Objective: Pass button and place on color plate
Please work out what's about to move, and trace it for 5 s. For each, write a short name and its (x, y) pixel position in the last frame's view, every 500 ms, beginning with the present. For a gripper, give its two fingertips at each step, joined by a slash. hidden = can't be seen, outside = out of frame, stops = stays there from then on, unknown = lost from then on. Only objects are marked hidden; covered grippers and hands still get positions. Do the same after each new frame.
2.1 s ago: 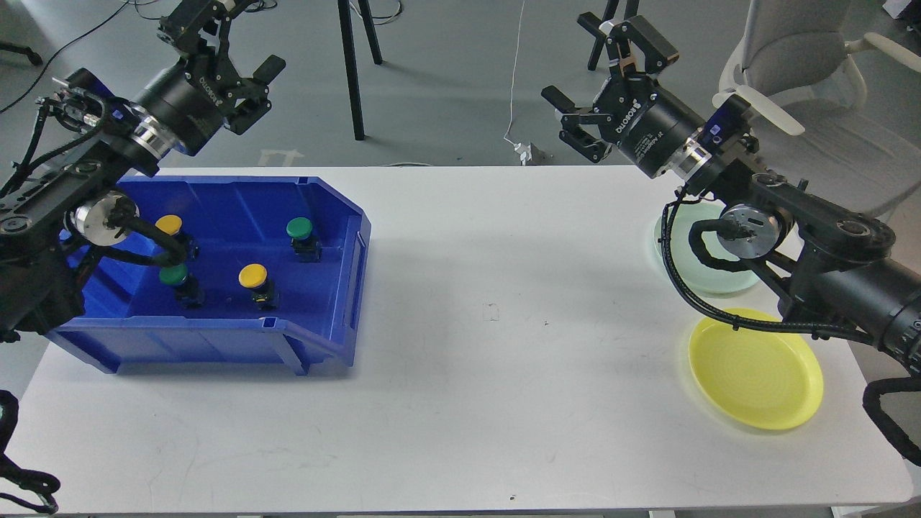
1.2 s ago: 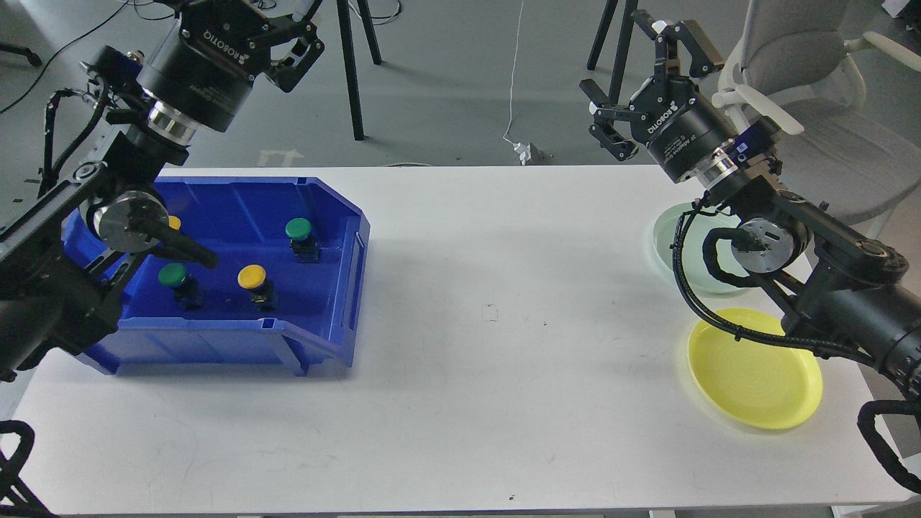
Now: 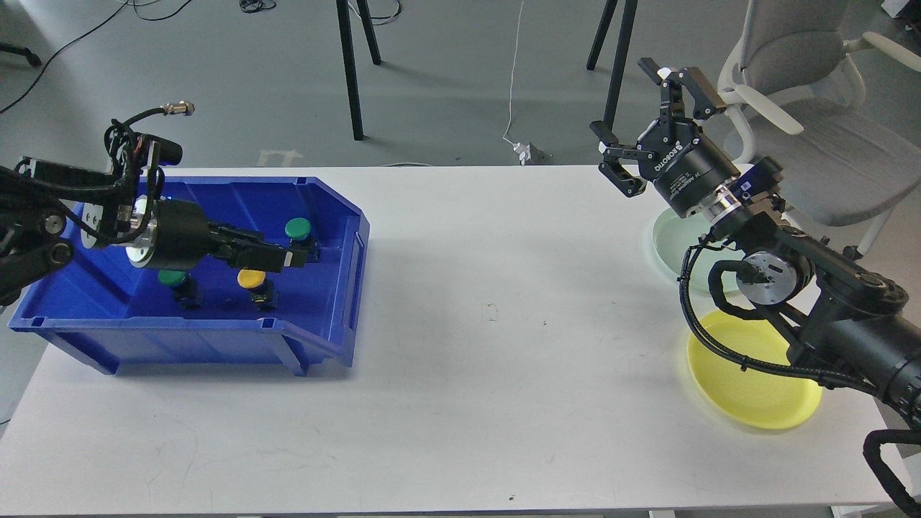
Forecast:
yellow push button: (258, 286) (258, 286) (258, 286) (258, 286) (258, 286) (258, 286) (258, 284) (270, 236) (398, 128) (511, 128) (525, 167)
robot's left gripper: (296, 261)/(255, 248) (281, 262)/(239, 249) (274, 270)/(231, 259) (272, 280)/(232, 270) (270, 286)/(236, 278) (260, 289)/(237, 284) (250, 285)/(246, 284) (258, 250)/(255, 249) (340, 65)/(339, 68) (487, 147)/(485, 152) (502, 168)/(500, 172)
robot's right gripper: (639, 63)/(594, 120) (639, 67)/(595, 124) (638, 75)/(595, 131) (639, 79)/(595, 135) (639, 82)/(595, 138) (639, 87)/(595, 141) (639, 89)/(596, 143) (646, 83)/(601, 138) (694, 48)/(639, 104) (703, 67)/(651, 130) (608, 142)/(570, 203)

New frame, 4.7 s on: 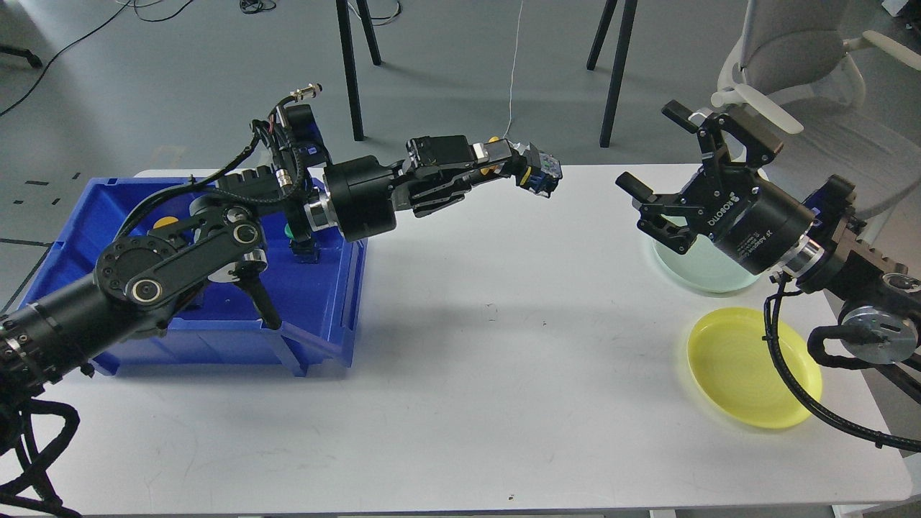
yellow push button: (525, 167) (525, 167) (525, 167) (524, 166) (522, 163) (521, 161) (522, 164) (655, 228) (750, 290) (772, 335) (765, 337)
robot's left gripper: (501, 168)/(499, 172) (502, 167)/(500, 172) (501, 168)/(499, 172) (500, 166)/(499, 171) (499, 165)/(498, 170) (498, 158)/(490, 185) (491, 143)/(485, 182) (484, 142)/(479, 183) stops
robot's right gripper: (665, 106)/(622, 171) (569, 153)/(534, 209) (545, 148)/(516, 194) (549, 139)/(522, 177) (540, 149)/(529, 164) (536, 151)/(530, 159) (538, 156)/(532, 163) (686, 169)/(681, 175) (798, 327)/(794, 332) (804, 344)/(790, 362) (802, 335)/(781, 363)

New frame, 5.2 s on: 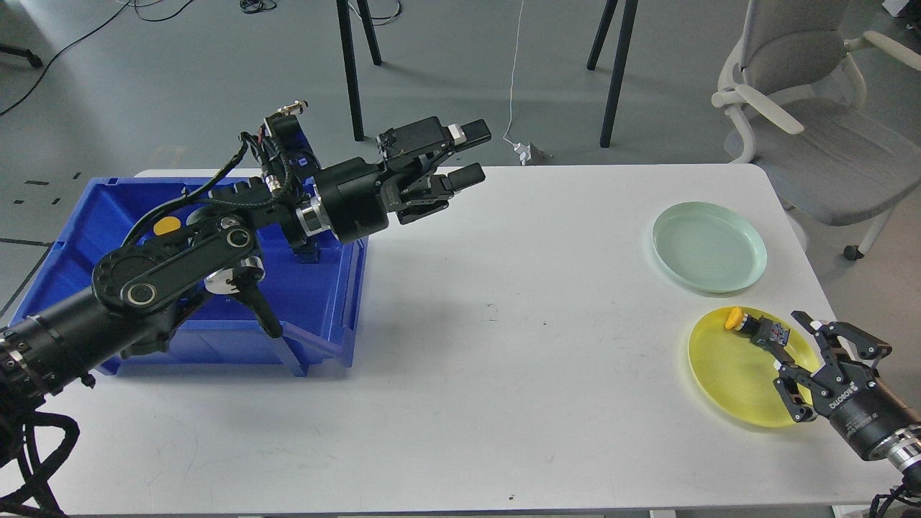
green push button: (181, 286) (181, 286) (181, 286) (181, 286) (181, 286) (181, 286) (181, 286) (181, 286) (183, 285) (186, 282) (194, 232)
robot's left gripper: (482, 143)/(478, 184) (388, 91)/(390, 134) (278, 156)/(251, 168) (161, 231)/(114, 224) (175, 265)/(129, 259) (190, 277)/(146, 271) (188, 280)/(149, 275) (184, 280)/(156, 276) (178, 280)/(163, 278) (179, 279)/(165, 277) (187, 222)/(173, 221)
robot's right gripper: (795, 317)/(769, 346) (790, 119)/(729, 163) (718, 81)/(655, 129) (715, 88)/(652, 135) (714, 97)/(653, 144) (714, 100)/(652, 147) stops

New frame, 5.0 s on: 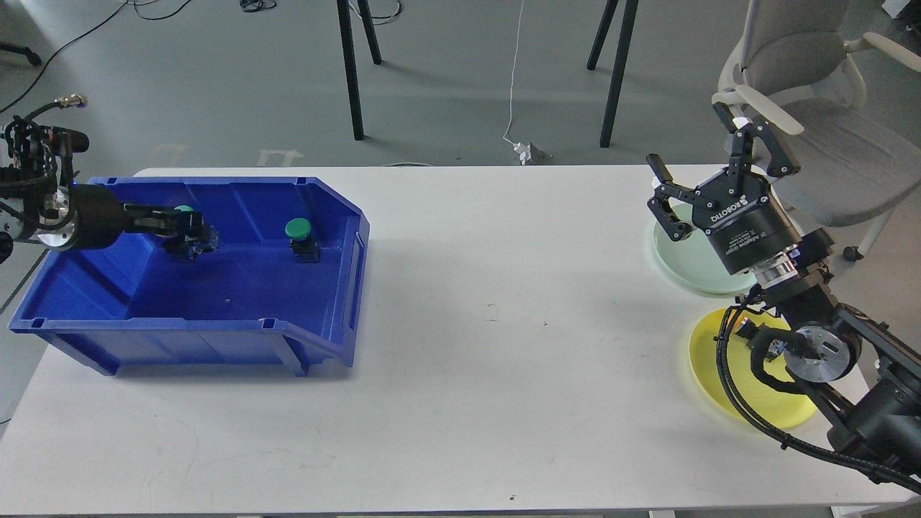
green push button: (194, 230) (342, 101) (510, 184) (509, 186) (509, 186) (539, 179) (596, 166) (654, 154) (719, 181) (731, 222) (730, 229)
robot's left gripper: (187, 219)/(174, 218) (329, 91)/(322, 99) (485, 175)/(481, 187) (484, 178)/(480, 189) (484, 178)/(480, 189) (484, 178)/(480, 189) (484, 171)/(475, 198) (478, 163)/(470, 196) stops
robot's right gripper: (713, 106)/(652, 152) (726, 99)/(664, 148) (679, 129)/(634, 181) (558, 176)/(522, 228) (526, 169)/(498, 209) (514, 176)/(506, 187) (512, 174)/(509, 178) (581, 151)/(579, 154) (780, 209)/(779, 211) (747, 227)/(746, 231) (736, 217)/(729, 235)

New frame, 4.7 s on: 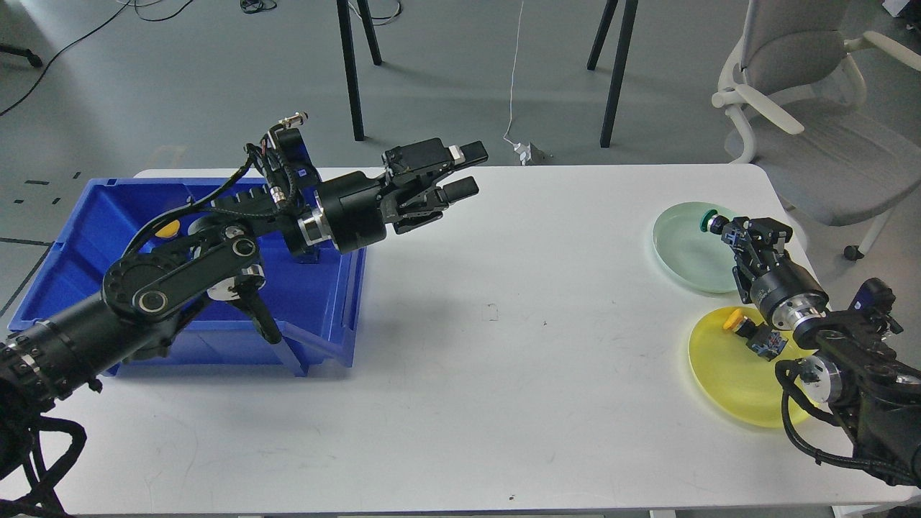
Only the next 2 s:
green push button: (730, 229) (731, 229) (733, 230) (718, 238) (695, 237)
robot's right gripper: (735, 220)/(730, 234) (739, 213)/(731, 235) (747, 211)/(736, 234) (737, 218)/(725, 243) (725, 212)/(711, 240)

